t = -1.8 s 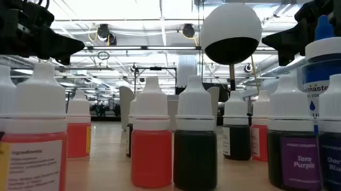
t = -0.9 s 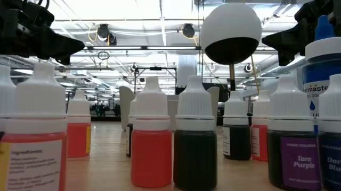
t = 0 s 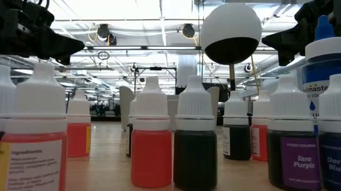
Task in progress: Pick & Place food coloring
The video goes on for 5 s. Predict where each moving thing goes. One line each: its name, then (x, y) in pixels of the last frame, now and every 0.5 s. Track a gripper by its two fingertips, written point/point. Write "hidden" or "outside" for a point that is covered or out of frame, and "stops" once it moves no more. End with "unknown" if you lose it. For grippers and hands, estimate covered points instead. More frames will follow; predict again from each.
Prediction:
robot's left gripper: (85, 46)/(83, 44) (85, 46)/(83, 44) (85, 46)/(83, 44) (85, 46)/(83, 44) (85, 46)/(83, 44) (85, 46)/(83, 44) (85, 46)/(83, 44) (85, 42)/(83, 41) (86, 44)/(85, 42) (89, 58)/(88, 56) (83, 57)/(82, 55)
robot's right gripper: (266, 52)/(266, 52) (266, 52)/(266, 52) (266, 52)/(266, 52) (266, 52)/(266, 52) (266, 52)/(266, 52) (266, 52)/(266, 52) (266, 51)/(266, 51) (266, 51)/(266, 51) (266, 27)/(266, 27) outside outside

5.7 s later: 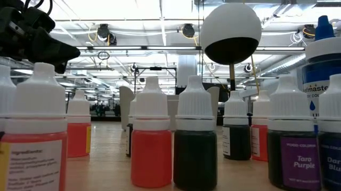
tall black food coloring bottle: hidden hidden hidden hidden hidden hidden hidden hidden (272, 0) (190, 6) (158, 19)
robot's right gripper: outside outside outside outside outside outside outside outside outside outside outside/(154, 4)

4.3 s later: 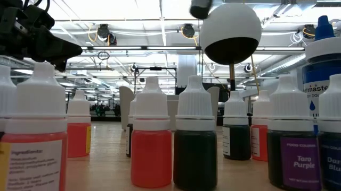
tall black food coloring bottle: (202, 1) (170, 14) (148, 32) (143, 61) (141, 87) (141, 101) (140, 104) stops
robot's right gripper: outside outside (153, 7)/(155, 12) (142, 45)/(145, 47) (140, 70)/(143, 71) (140, 88)/(144, 88) (137, 92)/(140, 92) (135, 89)/(140, 89) (133, 70)/(140, 72) outside (243, 7)/(243, 8)

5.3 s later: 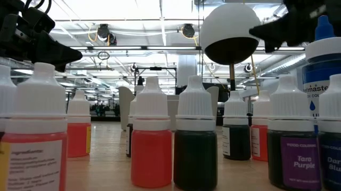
robot's left gripper: (83, 57)/(81, 55) (83, 55)/(81, 53) outside outside outside outside (319, 28)/outside (312, 37)/outside (308, 48)/(335, 22) (318, 52)/outside (317, 54)/outside
robot's right gripper: (252, 30)/(252, 30) (259, 45)/(259, 45) (259, 44)/(259, 44) (259, 45)/(259, 45) (259, 46)/(259, 46) (259, 47)/(259, 47) stops

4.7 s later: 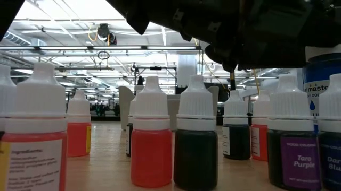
tall blue food coloring bottle: (326, 97) (326, 97) (326, 97) (306, 70) (286, 44) (262, 21) (217, 13) (173, 6) (136, 5) (132, 31) (134, 47)
robot's left gripper: (317, 56)/outside (317, 55)/outside (323, 60)/outside (327, 59)/(340, 51) (308, 44)/(318, 36) outside outside outside outside (131, 20)/(130, 15) (131, 29)/(130, 25)

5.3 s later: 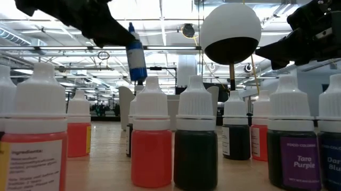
tall blue food coloring bottle: (136, 54) (140, 74) (138, 89) (141, 100) (137, 100) (132, 100) stops
beige plastic bin: (169, 110) (169, 110) (169, 110) (167, 110) (164, 110) (162, 110) stops
robot's left gripper: (137, 43)/(137, 39) (143, 64)/(143, 62) (141, 78)/(141, 78) (143, 93)/(144, 94) (142, 89)/(143, 90) (134, 88)/(135, 88) (131, 93)/(132, 93) (134, 89)/(136, 88) (119, 59)/(118, 54) (97, 80)/(97, 80) (105, 104)/(105, 104)
robot's right gripper: (259, 54)/(259, 54) (259, 54)/(259, 54) (259, 54)/(259, 55) (259, 54)/(259, 54) (259, 55)/(259, 55) (259, 54)/(259, 55) (259, 54)/(259, 55) (259, 55)/(259, 55) (259, 55)/(259, 55) (260, 61)/(260, 61) (254, 71)/(254, 71)

